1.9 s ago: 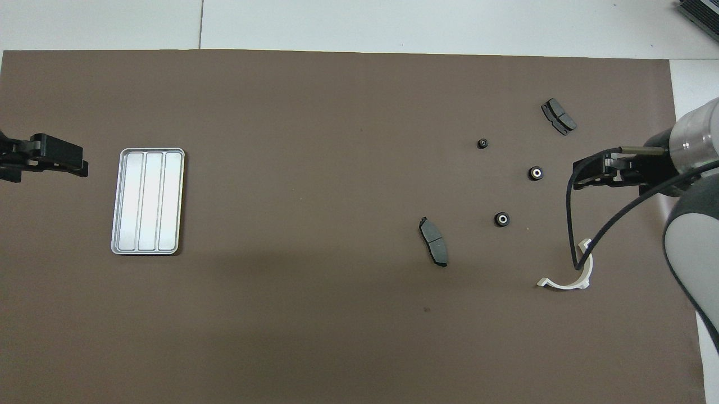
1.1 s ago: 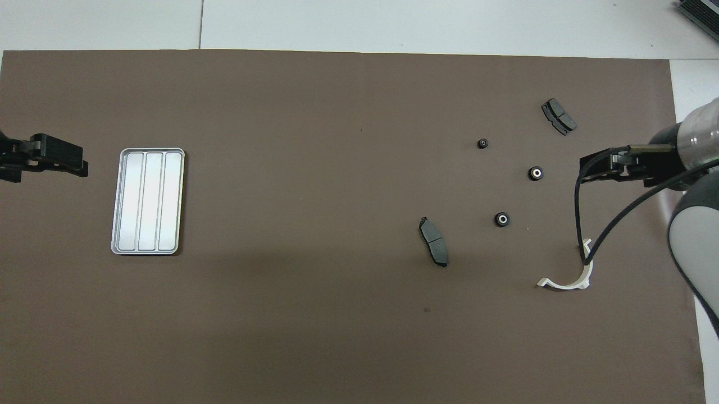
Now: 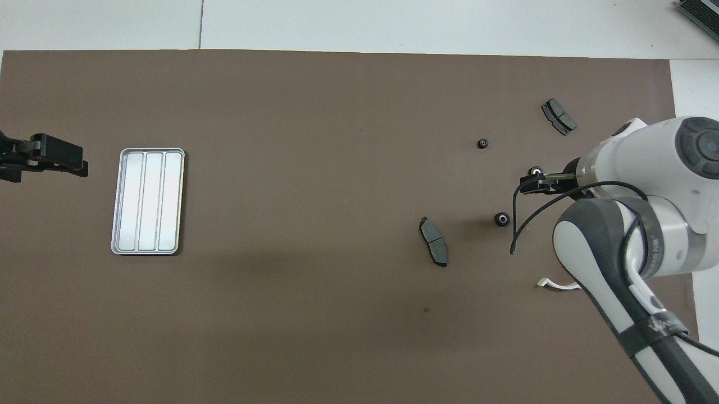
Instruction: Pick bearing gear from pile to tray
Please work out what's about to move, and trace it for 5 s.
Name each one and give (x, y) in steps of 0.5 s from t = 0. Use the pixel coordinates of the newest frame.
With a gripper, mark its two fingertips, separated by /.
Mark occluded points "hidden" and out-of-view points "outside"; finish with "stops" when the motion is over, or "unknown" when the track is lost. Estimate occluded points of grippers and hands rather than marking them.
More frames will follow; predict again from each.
robot's right gripper: (572, 189)/(527, 189) (543, 201)/(503, 201) (526, 211)/(488, 213) (518, 214)/(487, 216) (507, 216)/(493, 217) (508, 214)/(494, 215) (486, 189)/(472, 189) (425, 178)/(409, 177) (367, 182)/(353, 180) (341, 185)/(327, 183) (337, 199)/(323, 196)

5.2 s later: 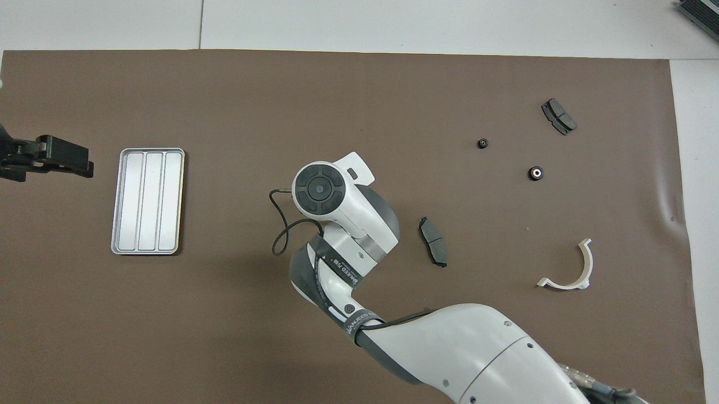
robot's left gripper: (85, 169)/(20, 173) (97, 167)/(33, 170) (229, 162)/(175, 171) (323, 183)/(278, 193) (349, 196)/(309, 203) (347, 201)/(308, 206) (345, 206)/(310, 207) (346, 208)/(318, 208) (341, 208)/(322, 207) (336, 206)/(324, 205) (328, 192)/(316, 192)
robot's right gripper: (342, 200)/(318, 196) (381, 175)/(342, 169) (472, 163)/(432, 162) (538, 163)/(499, 166) (554, 170)/(517, 172) (549, 171)/(516, 172) (539, 171)/(525, 171) (527, 164)/(513, 164) (503, 151)/(489, 150) (495, 141)/(481, 140) (467, 143)/(453, 141)

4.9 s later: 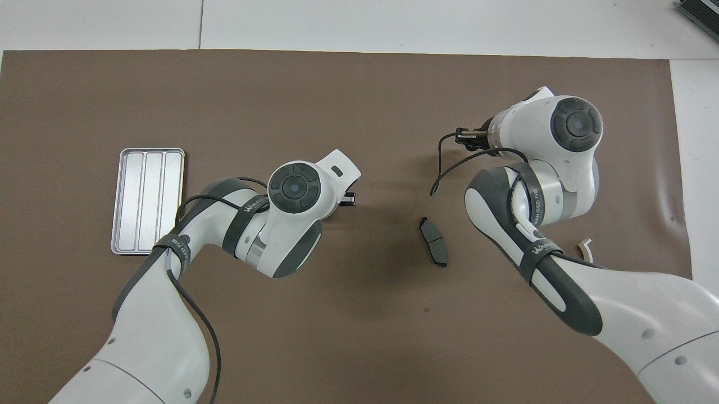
robot's left gripper: (332, 197)/(319, 197) (275, 160)/(262, 161) (177, 168)/(164, 166) (144, 196)/(130, 191) (164, 188)/(129, 179) (261, 176)/(224, 176) (335, 182)/(302, 184) (351, 180)/(321, 181) (350, 182)/(324, 182) (347, 186)/(329, 186) (343, 184)/(329, 184)
robot's right gripper: (476, 142)/(462, 140) (405, 156)/(391, 153) (355, 173)/(341, 170) (345, 187)/(331, 185) (358, 187)/(324, 181) (416, 149)/(378, 142) (478, 128)/(440, 123) (493, 139)/(460, 134) (496, 145)/(468, 141) (491, 148)/(472, 145) (486, 148)/(477, 146)

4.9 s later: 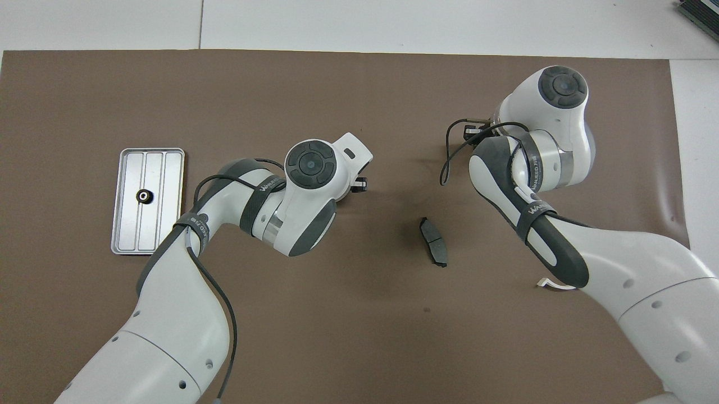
black bearing gear: hidden hidden (187, 175) (135, 222) (151, 229) (151, 229) hidden (151, 229) stops
robot's left gripper: (344, 185)/(330, 185) (314, 163)/(299, 165) (193, 170)/(177, 169) (142, 217)/(128, 215) (156, 222)/(129, 217) (204, 191)/(163, 187) (288, 186)/(252, 189) (345, 185)/(318, 188) (357, 194)/(336, 195) (360, 197)/(340, 198) (358, 197)/(343, 198)
robot's right gripper: (486, 148)/(477, 146) (482, 143)/(472, 141) (414, 156)/(404, 155) (363, 186)/(354, 186) (359, 200)/(349, 200) (379, 188)/(340, 185) (464, 135)/(420, 124) (551, 139)/(499, 129) (634, 163)/(576, 158) (630, 184)/(572, 179) (631, 181)/(574, 176)

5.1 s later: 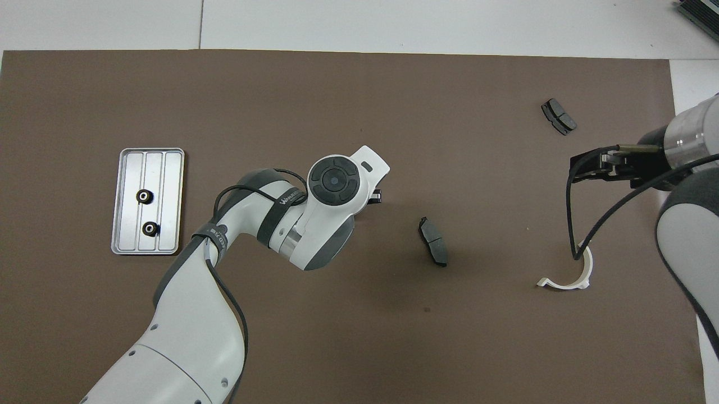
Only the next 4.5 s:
robot's left gripper: (357, 197)/(344, 198) (353, 192)/(343, 192) (285, 161)/(274, 162) (183, 182)/(172, 181) (156, 201)/(146, 199) (167, 199)/(138, 193) (130, 169)/(82, 161) (59, 169)/outside (50, 173)/outside (50, 174)/outside

